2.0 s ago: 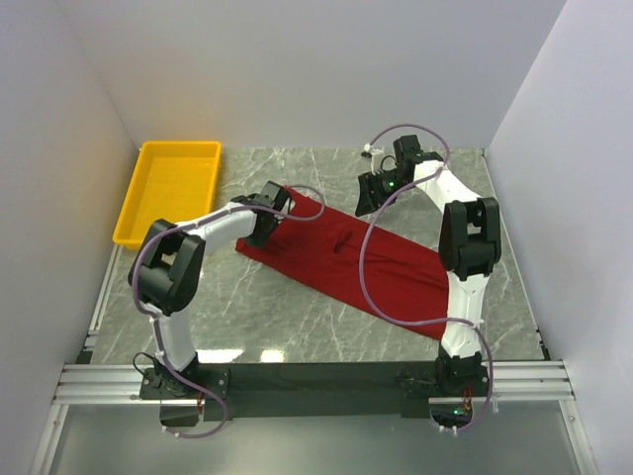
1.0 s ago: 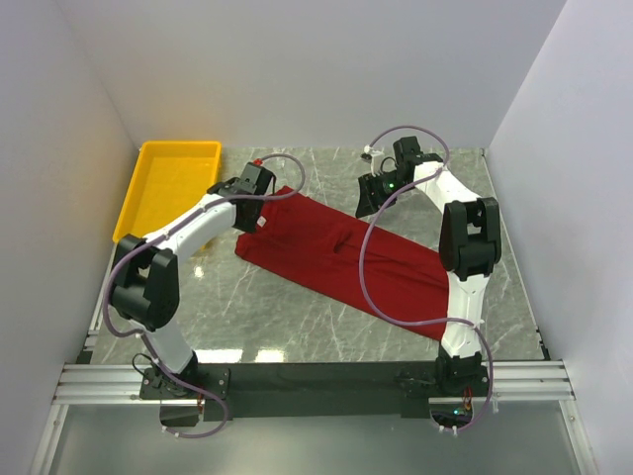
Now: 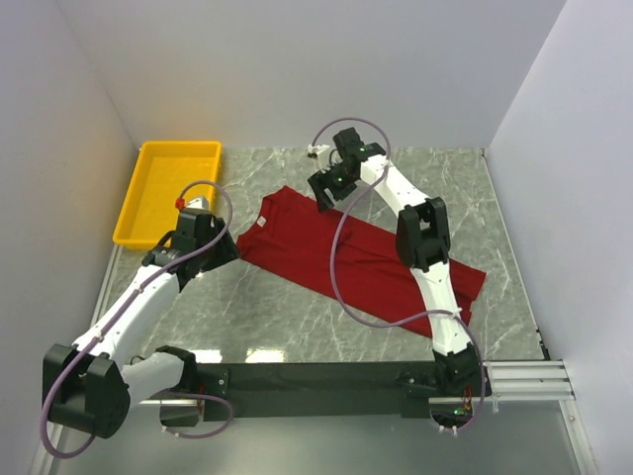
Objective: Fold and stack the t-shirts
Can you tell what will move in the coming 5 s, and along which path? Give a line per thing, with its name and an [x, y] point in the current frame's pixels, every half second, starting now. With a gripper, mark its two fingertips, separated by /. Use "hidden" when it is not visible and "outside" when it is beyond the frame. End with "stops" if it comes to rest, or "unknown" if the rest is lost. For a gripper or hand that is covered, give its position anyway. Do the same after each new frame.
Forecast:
red t-shirt: [361, 261] [361, 261] [361, 261] [368, 258] [387, 249] [395, 245] [395, 245] [395, 245] [388, 247] [381, 248] [381, 248]
robot's left gripper: [222, 259]/[239, 252] [224, 262]/[240, 254] [225, 264]/[241, 255] [225, 264]/[241, 255] [233, 262]/[249, 253] [258, 239]/[271, 231] [289, 211]/[296, 203] [304, 195]/[305, 192] [287, 209]/[287, 209] [263, 213]/[273, 207] [251, 211]/[257, 207]
robot's right gripper: [320, 211]/[334, 198] [322, 212]/[336, 200] [326, 217]/[332, 212] [327, 214]/[327, 214] [368, 186]/[368, 186] [389, 178]/[409, 178] [396, 210]/[414, 204] [409, 211]/[427, 206] [406, 213]/[425, 209] [401, 226]/[419, 221] [394, 230]/[411, 225]

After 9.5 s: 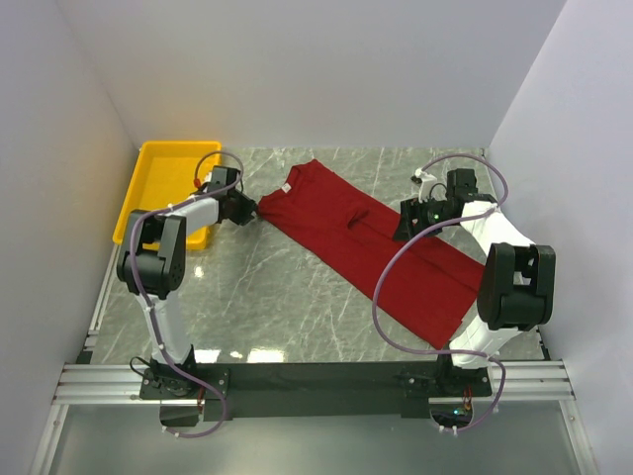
red t-shirt: [381, 248] [379, 248] [376, 247] [374, 246] [365, 245] [360, 243] stops
robot's left gripper: [254, 216]/[258, 209] [257, 215]/[259, 211] [258, 205]/[258, 205] [255, 202]/[255, 202] [249, 182]/[251, 181] [242, 171]/[247, 167] [233, 213]/[248, 200] [291, 278]/[303, 266] [330, 302]/[339, 287] [334, 295]/[341, 281] [325, 267]/[329, 260]
robot's right gripper: [393, 238]/[410, 232] [392, 239]/[410, 233] [393, 239]/[410, 233] [393, 240]/[410, 233] [395, 244]/[413, 236] [400, 243]/[419, 233] [431, 253]/[448, 236] [440, 266]/[458, 254] [435, 269]/[454, 259] [432, 271]/[451, 261] [430, 270]/[449, 260]

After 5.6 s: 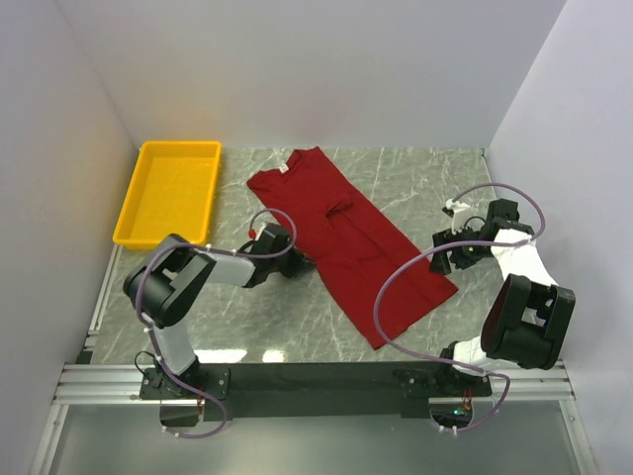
red t-shirt: [351, 245] [339, 250] [339, 250] [339, 250] [339, 250] [339, 250] [343, 249] [346, 248] stops
robot's left gripper: [314, 262]/[314, 262] [284, 268]/[293, 259] [251, 234]/[265, 222] [243, 224]/[258, 211] [232, 231]/[245, 215] [230, 241]/[242, 224] [229, 244]/[241, 227] [238, 251]/[249, 234] [292, 281]/[306, 271] [311, 337]/[327, 327] [352, 353]/[363, 345]
robot's right gripper: [429, 268]/[449, 259] [410, 270]/[428, 259] [390, 237]/[407, 228] [346, 182]/[364, 187] [344, 180]/[363, 189] [334, 190]/[347, 195] [345, 194]/[345, 194] [363, 191]/[365, 193] [387, 204]/[404, 204] [408, 238]/[433, 227] [410, 264]/[435, 248]

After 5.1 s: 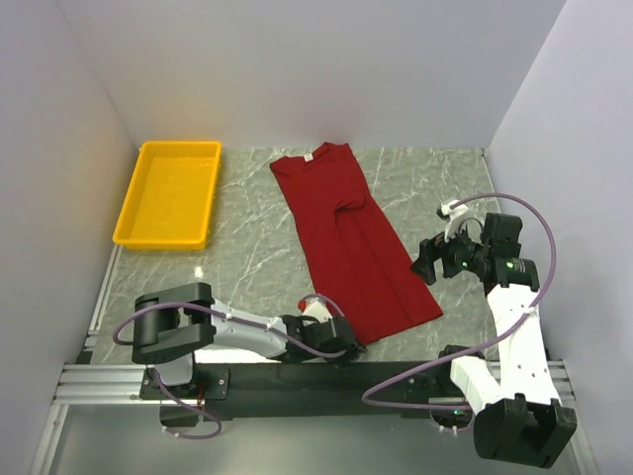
robot's left gripper: [357, 354]/[365, 348] [341, 367]/[357, 355] [332, 360]/[347, 347] [337, 337]/[340, 334] [342, 354]/[346, 352] [330, 355]/[347, 341] [315, 358]/[342, 341] [314, 359]/[345, 350] [311, 365]/[334, 350] [328, 356]/[347, 340] [341, 355]/[353, 344]
robot's right gripper: [411, 266]/[435, 249] [410, 271]/[433, 254] [411, 271]/[434, 254] [412, 273]/[435, 255] [416, 276]/[439, 257] [427, 291]/[445, 265] [435, 310]/[442, 278] [438, 324]/[436, 289] [437, 336]/[431, 302] [434, 333]/[426, 300] [432, 334]/[423, 302]

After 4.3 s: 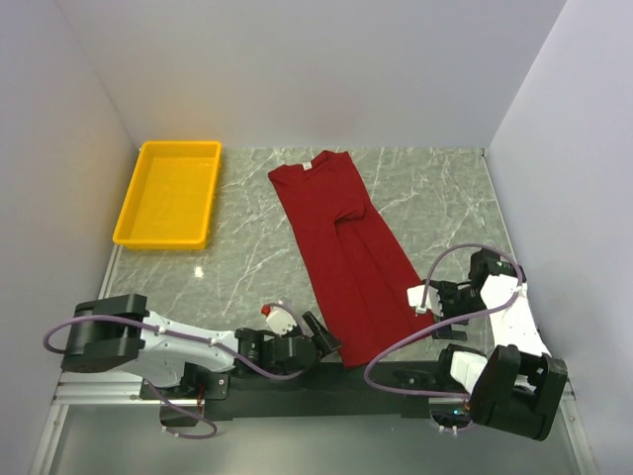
red t-shirt: [351, 257] [351, 257] [351, 257] [350, 256] [348, 250] [345, 243] [342, 235] [339, 224] [338, 222] stops
robot's left gripper: [320, 358]/[341, 342] [336, 356]/[351, 343] [346, 353]/[353, 347] [349, 350]/[352, 348] [350, 351]/[352, 349] [351, 333]/[351, 332] [328, 284]/[329, 284] [319, 260]/[319, 260] [316, 258]/[316, 257] [315, 253]/[315, 253] [310, 242]/[310, 242]
robot's right gripper: [436, 335]/[429, 302] [432, 331]/[423, 299] [436, 339]/[426, 309] [430, 332]/[425, 321] [426, 321]/[425, 319] [418, 291]/[418, 290] [399, 253]/[399, 252] [385, 230]/[386, 229] [383, 225]/[383, 224] [381, 221]/[382, 220] [377, 211]/[378, 210]

